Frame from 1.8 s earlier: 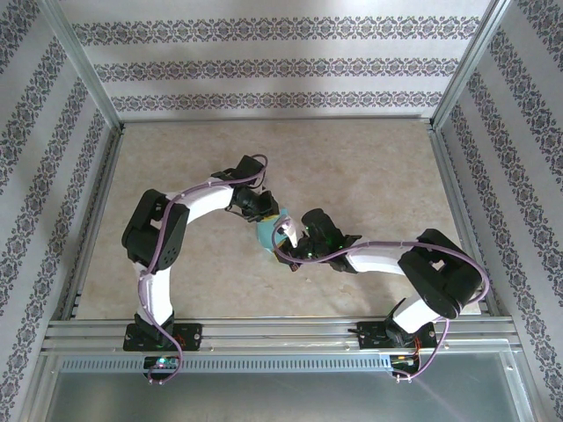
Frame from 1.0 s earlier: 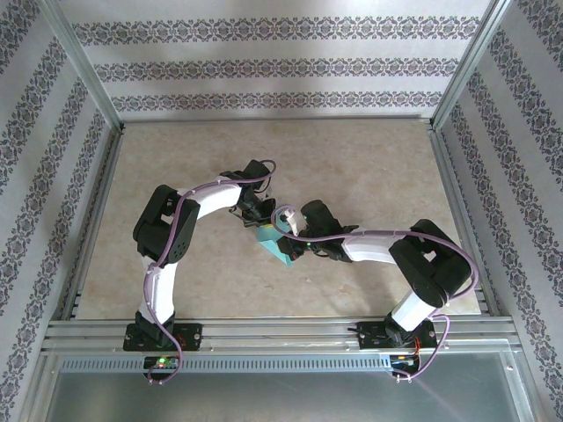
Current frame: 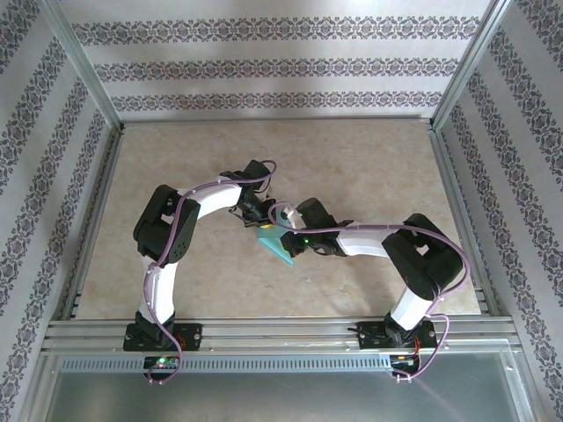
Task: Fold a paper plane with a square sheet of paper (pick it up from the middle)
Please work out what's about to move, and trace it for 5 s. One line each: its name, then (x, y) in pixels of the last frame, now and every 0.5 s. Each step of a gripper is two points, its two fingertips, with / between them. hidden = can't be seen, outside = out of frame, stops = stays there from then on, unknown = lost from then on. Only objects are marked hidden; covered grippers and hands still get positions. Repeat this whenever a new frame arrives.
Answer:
robot's left gripper: (273, 226)/(273, 226) (273, 226)/(273, 226) (273, 226)/(273, 226) (273, 226)/(273, 226) (273, 226)/(273, 226) (273, 226)/(273, 226) (260, 221)/(263, 219) (273, 233)/(275, 232) (277, 237)/(278, 236) (276, 242)/(277, 241) (272, 247)/(273, 246)

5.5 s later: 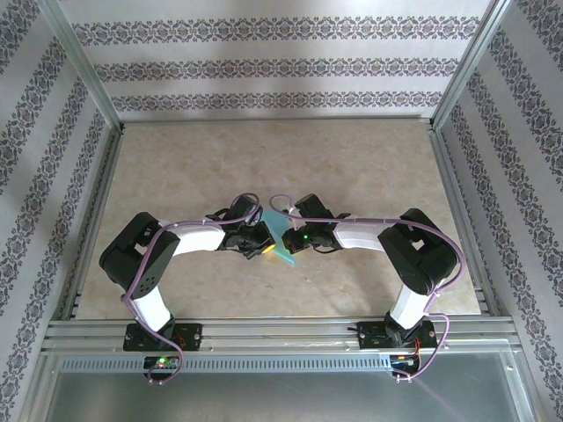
robot's right gripper: (286, 242)/(286, 242) (286, 240)/(290, 239) (282, 237)/(284, 237) (279, 257)/(279, 256) (281, 257)/(281, 257) (281, 257)/(281, 257) (283, 254)/(283, 254) (284, 257)/(284, 257) stops

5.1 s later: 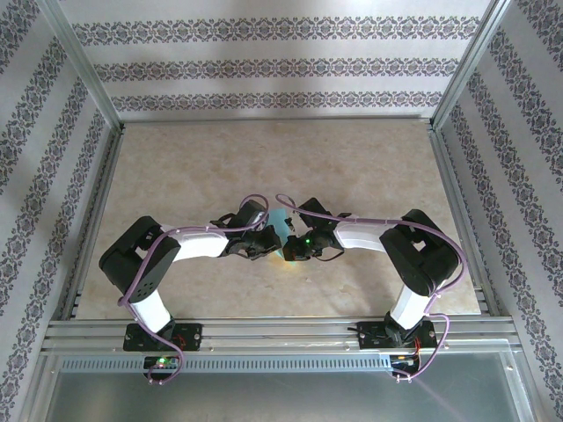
light blue folded paper: (274, 232) (270, 232) (267, 232) (267, 225) (267, 222) stops
robot's left gripper: (279, 247)/(280, 247) (270, 247)/(271, 247) (248, 241)/(249, 241) (252, 227)/(254, 226) (263, 234)/(264, 233) (261, 233)/(262, 233) (262, 232)/(262, 232) (262, 233)/(262, 232) (262, 232)/(262, 232) (262, 233)/(262, 232) (269, 233)/(271, 232)
robot's right gripper: (285, 258)/(285, 258) (285, 257)/(285, 257) (285, 256)/(285, 256) (280, 251)/(280, 251) (277, 246)/(277, 246) (275, 244)/(275, 244) (274, 244)/(274, 244) (276, 246)/(276, 246) (288, 255)/(288, 255) (279, 242)/(279, 242) (280, 244)/(281, 244)

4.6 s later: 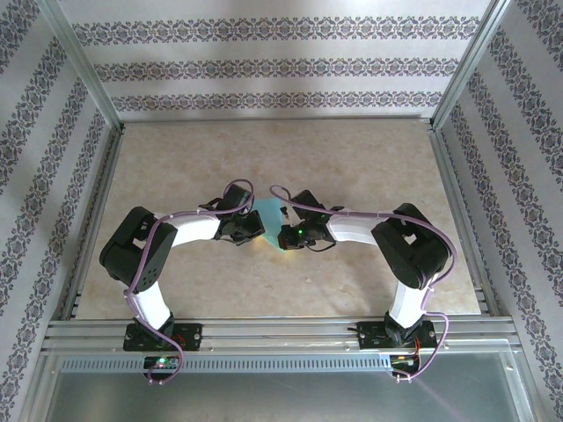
robot's left gripper: (261, 233)/(262, 233) (270, 235)/(271, 234) (267, 237)/(269, 236) (246, 227)/(247, 226) (235, 212)/(240, 209) (245, 226)/(252, 219) (246, 229)/(255, 220) (244, 234)/(258, 222) (251, 232)/(263, 217) (254, 227)/(265, 214) (256, 224)/(266, 212)
robot's right gripper: (281, 245)/(281, 245) (280, 244)/(280, 244) (280, 244)/(281, 244) (280, 242)/(280, 242) (275, 233)/(280, 233) (276, 225)/(286, 225) (272, 227)/(275, 227) (269, 222)/(269, 222) (268, 219)/(268, 219) (267, 220)/(267, 221) (270, 224)/(272, 225)

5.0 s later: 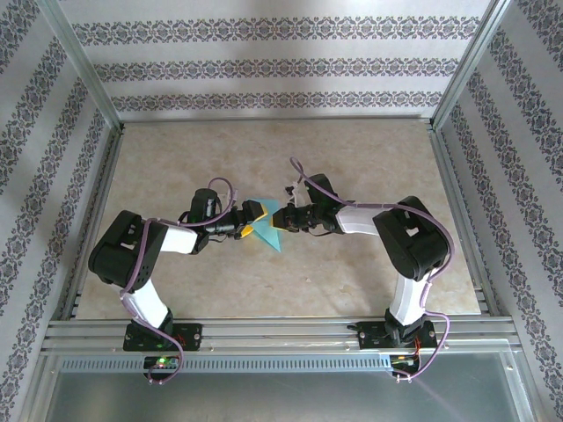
robot's left gripper: (256, 224)/(266, 212) (257, 225)/(265, 217) (259, 225)/(263, 222) (257, 227)/(258, 227) (267, 214)/(267, 214) (267, 220)/(268, 219) (265, 222)/(265, 222) (265, 223)/(265, 222) (264, 223)/(265, 222) (241, 215)/(250, 204) (248, 236)/(253, 230)
robot's right gripper: (270, 224)/(271, 225) (274, 227)/(277, 228) (275, 227)/(278, 228) (279, 223)/(288, 224) (297, 221)/(316, 215) (296, 231)/(312, 220) (281, 242)/(290, 232) (277, 240)/(282, 234) (280, 237)/(281, 236) stops

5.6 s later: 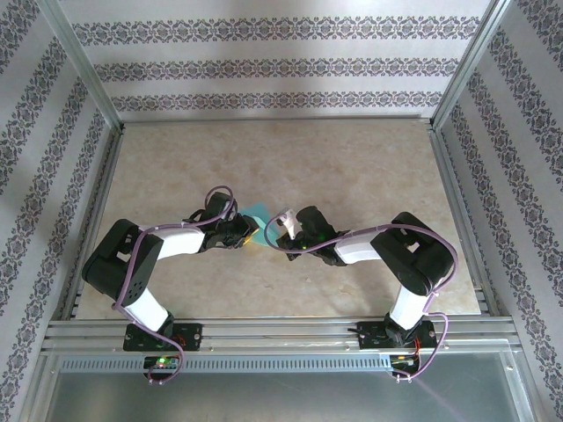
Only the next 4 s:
robot's left gripper: (252, 235)/(257, 229) (254, 232)/(259, 227) (255, 235)/(260, 229) (256, 229)/(261, 223) (261, 227)/(266, 223) stops

